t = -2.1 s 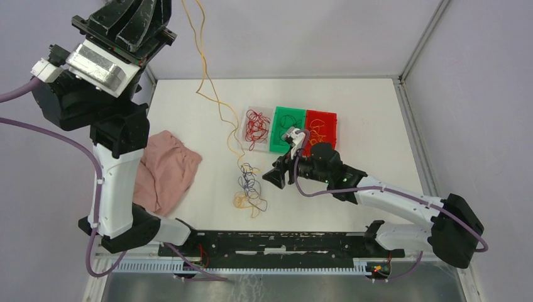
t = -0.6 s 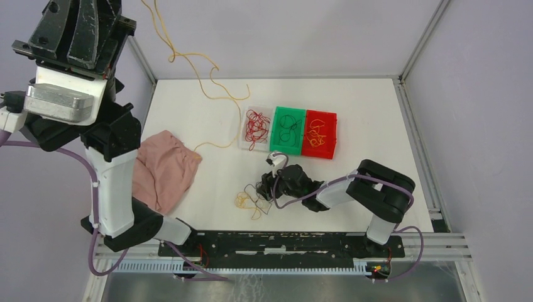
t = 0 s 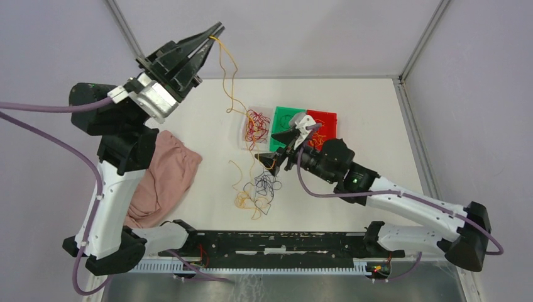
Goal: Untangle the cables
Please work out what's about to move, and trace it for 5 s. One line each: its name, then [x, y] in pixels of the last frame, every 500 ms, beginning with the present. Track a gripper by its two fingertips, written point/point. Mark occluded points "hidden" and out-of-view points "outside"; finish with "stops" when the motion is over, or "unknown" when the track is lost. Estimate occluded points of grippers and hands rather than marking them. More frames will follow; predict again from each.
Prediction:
long yellow cable: [239, 113] [249, 118] [248, 127] [249, 126] [247, 127] [258, 125] [288, 119] [317, 119] [321, 123] [318, 127] [316, 133]
robot's left gripper: [222, 24]/[222, 24] [238, 54]/[238, 54] [239, 56]/[239, 56] [241, 62]/[241, 62] [241, 64]/[241, 64] [240, 63]/[240, 63] [254, 118]/[255, 124] [260, 144]/[256, 174] [251, 129]/[253, 159] [248, 122]/[253, 153] [247, 119]/[253, 151]
robot's right gripper: [255, 154]/[271, 136] [290, 140]/[311, 121] [288, 134]/[309, 113] [263, 153]/[270, 125] [250, 138]/[261, 115] [244, 123]/[244, 123] [295, 91]/[295, 91] [324, 95]/[324, 95] [337, 106]/[337, 106] [328, 109]/[328, 109] [326, 120]/[326, 120]

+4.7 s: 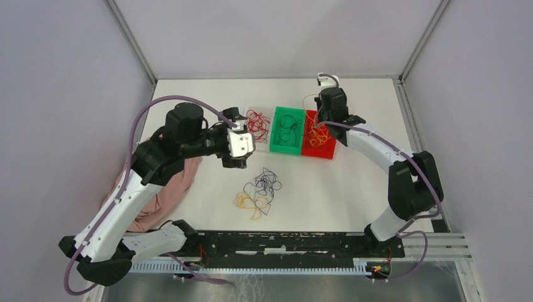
long yellow cable: [316, 128] [316, 135] stops
robot's left gripper: [248, 120]/[253, 151] [247, 119]/[253, 151] [247, 119]/[253, 150] [247, 117]/[253, 149] [247, 116]/[253, 148] [247, 117]/[253, 149] [247, 117]/[252, 150] [247, 118]/[252, 150] [247, 119]/[252, 151] [234, 114]/[243, 141] [227, 118]/[237, 143]
robot's right gripper: [326, 109]/[326, 109] [324, 122]/[324, 122] [321, 130]/[331, 131] [322, 116]/[336, 117] [296, 111]/[305, 110] [301, 115]/[302, 114] [307, 112]/[307, 112] [319, 127]/[319, 127] [315, 128]/[321, 129] [313, 110]/[334, 113] [303, 116]/[321, 117]

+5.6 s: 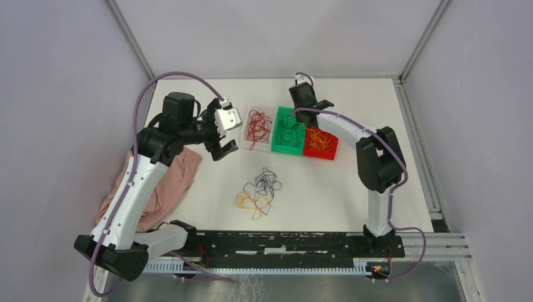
robot's left gripper: [229, 122]/[238, 147] [228, 122]/[238, 148] [228, 122]/[237, 148] [228, 122]/[237, 148] [228, 120]/[237, 146] [227, 119]/[237, 146] [227, 119]/[237, 146] [230, 132]/[238, 156] [237, 179]/[241, 196] [238, 183]/[242, 195] [239, 194]/[240, 200]
robot's right gripper: [304, 115]/[310, 114] [310, 115]/[310, 115] [321, 123]/[321, 123] [314, 130]/[314, 130] [310, 123]/[318, 124] [312, 116]/[320, 117] [311, 111]/[323, 113] [305, 118]/[325, 120] [291, 155]/[305, 153] stops

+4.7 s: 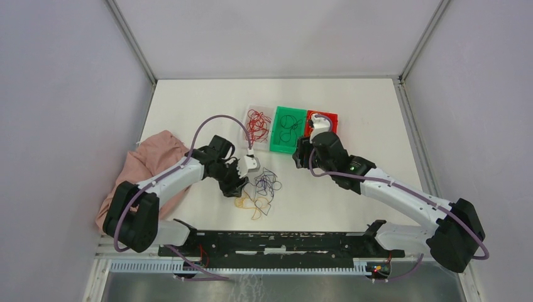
yellow cable: [252, 203] [251, 204] [247, 173] [248, 165] [248, 154] [236, 125] [206, 66] [192, 38] [222, 93] [245, 142] [250, 159]
robot's left gripper: [238, 186]/[241, 196] [239, 196]/[239, 196] [237, 155]/[237, 155] [239, 150]/[239, 150] [241, 147]/[241, 147] [235, 118]/[235, 118] [203, 56]/[203, 56] [155, 11]/[155, 11] [217, 81]/[217, 81] [236, 126]/[236, 126] [241, 141]/[241, 141]
robot's right gripper: [293, 155]/[306, 153] [297, 155]/[306, 153] [284, 155]/[299, 151] [251, 163]/[260, 151] [242, 154]/[251, 147] [243, 172]/[252, 167] [254, 180]/[263, 176] [260, 191]/[272, 186] [251, 163]/[267, 147] [257, 164]/[270, 141] [236, 162]/[243, 144]

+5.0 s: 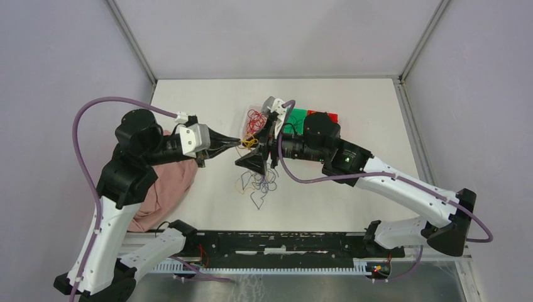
yellow cable: [249, 159] [278, 150] [309, 138] [319, 138] stops
robot's left gripper: [241, 141]/[241, 141] [233, 122]/[244, 152] [228, 118]/[242, 146] [227, 118]/[241, 146] [227, 118]/[241, 146] [227, 118]/[241, 146] [227, 118]/[240, 147] [227, 118]/[240, 146] [229, 130]/[242, 154] [230, 161]/[240, 179] [242, 175]/[249, 191]
robot's right gripper: [236, 161]/[242, 145] [256, 129]/[256, 129] [315, 114]/[315, 114] [329, 104]/[329, 104] [325, 98]/[325, 98] [320, 124]/[326, 124] [314, 119]/[329, 118] [318, 123]/[321, 123] [314, 130]/[325, 130] [295, 155]/[308, 152] [305, 156]/[316, 154]

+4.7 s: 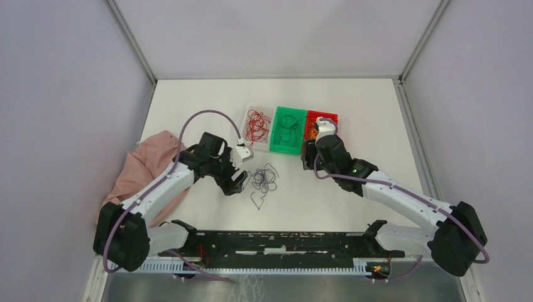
dark purple cable: [258, 184] [260, 184] [256, 179] [255, 171] [255, 170] [252, 164] [258, 135] [238, 95] [238, 85] [240, 87] [235, 63]
dark purple cable: [264, 179] [265, 179] [261, 176] [259, 172] [258, 172] [255, 171] [267, 185] [237, 151] [236, 140] [246, 164] [240, 167]
robot's left gripper: [232, 174]/[241, 190] [245, 178]/[250, 189] [240, 173]/[240, 173] [244, 153]/[244, 153] [246, 155]/[246, 155] [248, 143]/[248, 143] [241, 105]/[241, 105] [220, 47]/[220, 47] [228, 56]/[228, 56] [226, 55]/[226, 55] [213, 21]/[213, 21]
robot's right gripper: [302, 157]/[314, 155] [307, 156]/[315, 155] [292, 154]/[306, 152] [255, 162]/[266, 151] [247, 147]/[258, 140] [250, 155]/[260, 150] [262, 170]/[271, 166] [269, 177]/[278, 174] [242, 145]/[260, 131] [230, 146]/[245, 134] [229, 169]/[240, 161]

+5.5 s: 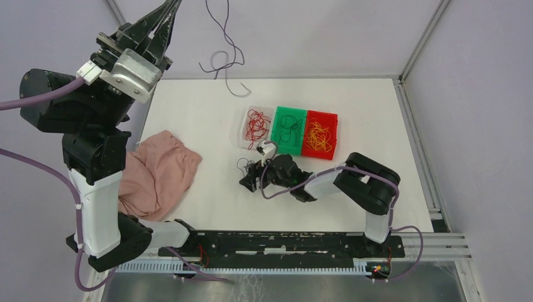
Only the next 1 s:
dark purple cable: [224, 48] [244, 77] [262, 102]
robot's left gripper: outside [236, 59]/[236, 59] [245, 83]/[245, 83]
robot's right gripper: [240, 181]/[250, 173] [250, 160]/[262, 143] [256, 128]/[273, 114]

